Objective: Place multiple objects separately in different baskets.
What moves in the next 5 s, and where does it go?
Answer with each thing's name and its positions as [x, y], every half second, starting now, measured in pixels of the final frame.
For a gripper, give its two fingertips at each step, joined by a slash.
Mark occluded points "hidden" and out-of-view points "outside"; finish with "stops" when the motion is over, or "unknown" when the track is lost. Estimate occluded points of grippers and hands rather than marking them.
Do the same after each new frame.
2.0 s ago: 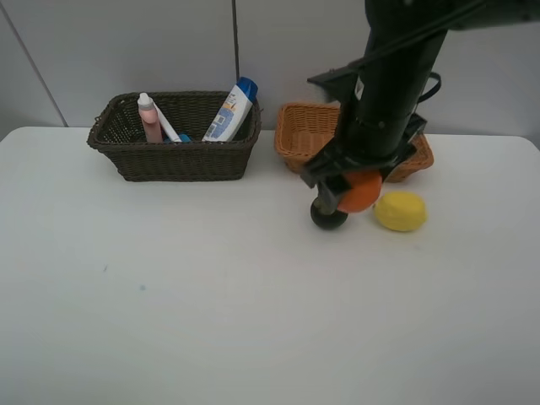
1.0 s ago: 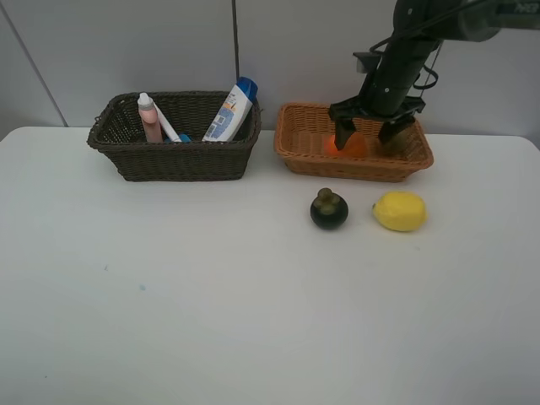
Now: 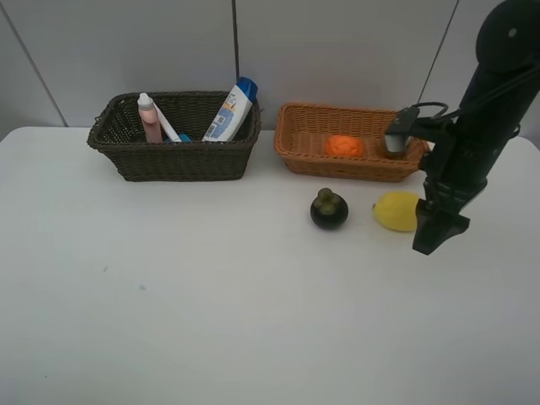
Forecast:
yellow lemon: [400, 211] [400, 211] [400, 211] [400, 211] [400, 211] [400, 211] [398, 211] [400, 201] [399, 148] [373, 109] [361, 127]
black robot gripper: [423, 253]/[433, 216] [396, 231]/[411, 202] [389, 229]/[406, 201] [392, 230]/[408, 202] [394, 233]/[410, 203] [389, 241]/[408, 203] [389, 237]/[407, 206] [388, 227]/[408, 198] [384, 175]/[406, 149] [356, 129]/[380, 109] [347, 124]/[372, 112]

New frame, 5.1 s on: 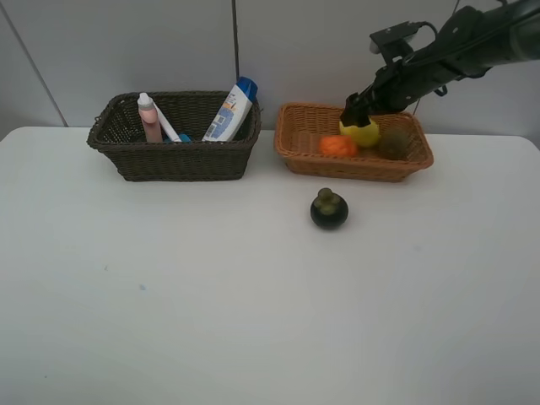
dark mangosteen: [329, 209] [329, 209] [329, 209] [329, 209] [329, 209] [321, 213] [324, 212] [325, 198] [318, 148] [313, 119] [319, 126]
black robot gripper: [347, 125]/[371, 114] [349, 137]/[389, 131] [331, 170]/[380, 169] [291, 200]/[341, 189] [299, 214]/[345, 197] [301, 234]/[344, 214] [306, 235]/[344, 215] [307, 222]/[342, 202] [296, 172]/[336, 154] [296, 140]/[335, 126] [317, 133]/[359, 125]

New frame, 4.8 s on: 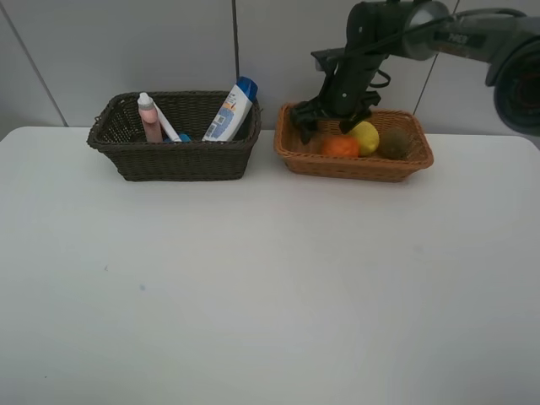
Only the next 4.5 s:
dark mangosteen: [317, 123] [322, 130] [305, 141] [309, 138] stops
black robot gripper: [305, 143]/[344, 132] [339, 119]/[385, 114] [435, 127]/[486, 134] [489, 170]/[538, 175] outside outside outside outside outside outside

